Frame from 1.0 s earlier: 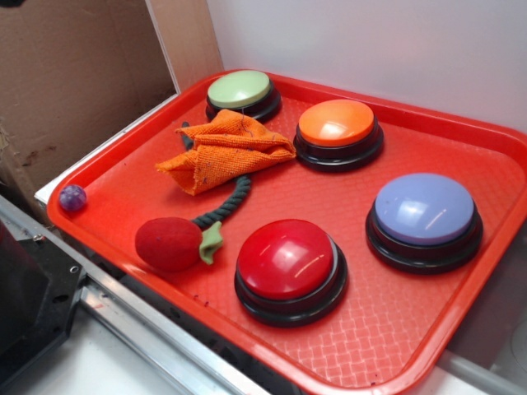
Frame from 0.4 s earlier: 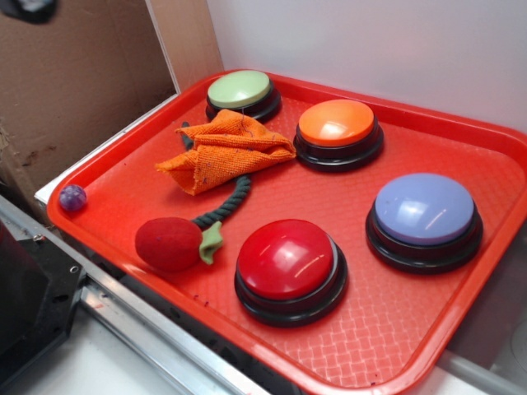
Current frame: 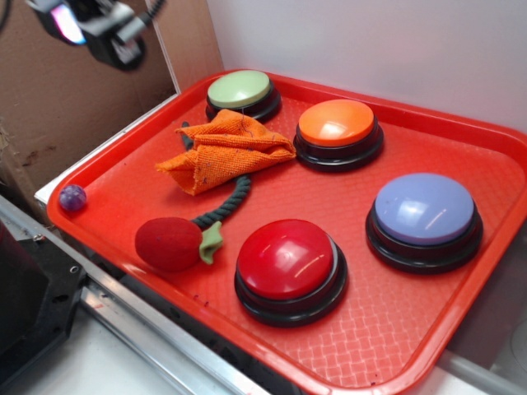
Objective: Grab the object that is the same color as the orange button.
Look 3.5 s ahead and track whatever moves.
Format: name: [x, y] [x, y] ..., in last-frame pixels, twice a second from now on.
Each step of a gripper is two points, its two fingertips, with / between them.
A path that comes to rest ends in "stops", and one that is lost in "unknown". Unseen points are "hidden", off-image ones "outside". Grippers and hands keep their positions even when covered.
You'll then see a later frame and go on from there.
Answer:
orange cloth: [226, 151] [226, 151] [226, 151] [228, 156] [225, 155] [203, 124] [173, 76] [126, 33]
robot's right gripper: [80, 34]/[126, 52] [158, 93]/[199, 113] [199, 140]/[237, 165] [217, 154]/[240, 169] [216, 155]/[229, 163] [197, 126]/[210, 133] [175, 76]/[189, 82] [119, 24]/[134, 26]

